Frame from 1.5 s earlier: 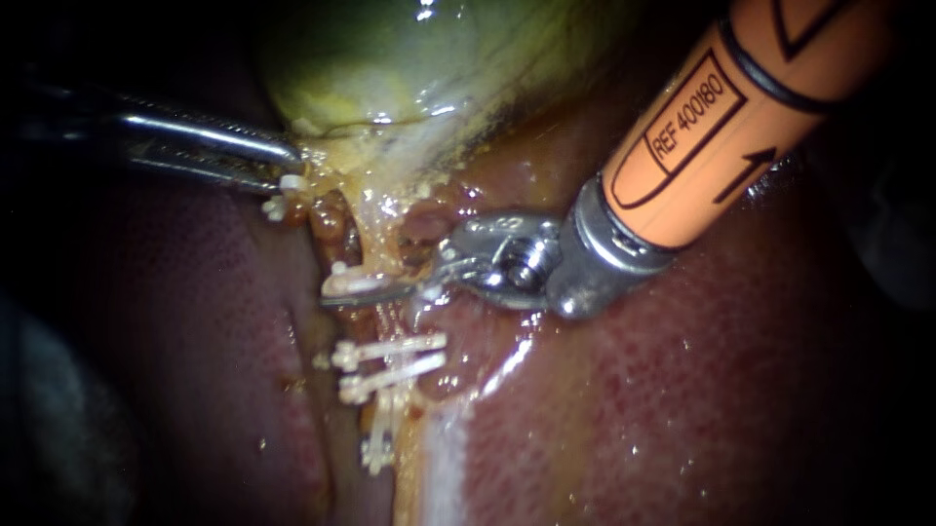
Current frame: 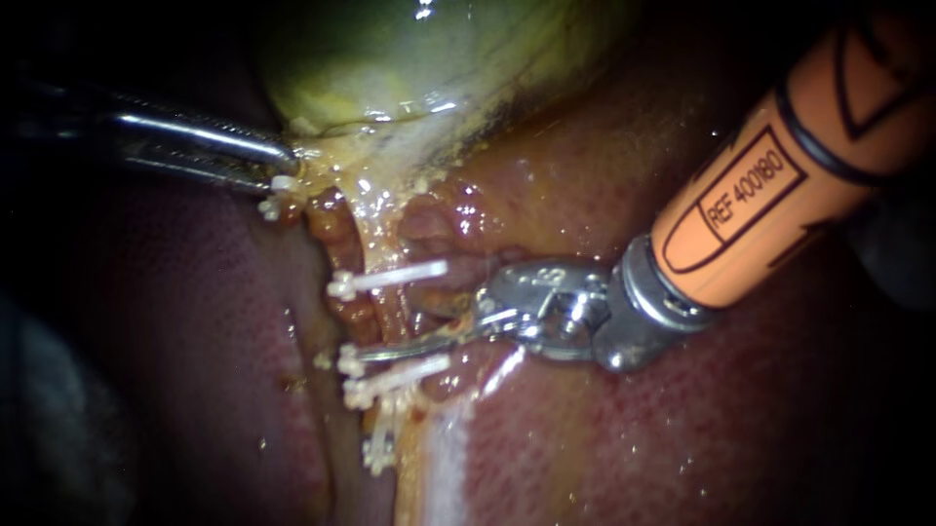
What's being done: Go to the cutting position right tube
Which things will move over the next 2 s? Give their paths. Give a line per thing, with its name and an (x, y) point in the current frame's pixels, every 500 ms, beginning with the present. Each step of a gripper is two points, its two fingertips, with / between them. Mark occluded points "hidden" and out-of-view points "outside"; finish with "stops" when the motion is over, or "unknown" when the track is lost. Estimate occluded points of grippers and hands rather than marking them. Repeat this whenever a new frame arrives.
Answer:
pale tube with white clips: (392, 327) (385, 324) (373, 324) stops
right gripper: (351, 358)/(358, 316) (300, 357)/(308, 293) (284, 364)/(288, 298) (268, 378)/(269, 304) (265, 380)/(266, 305)

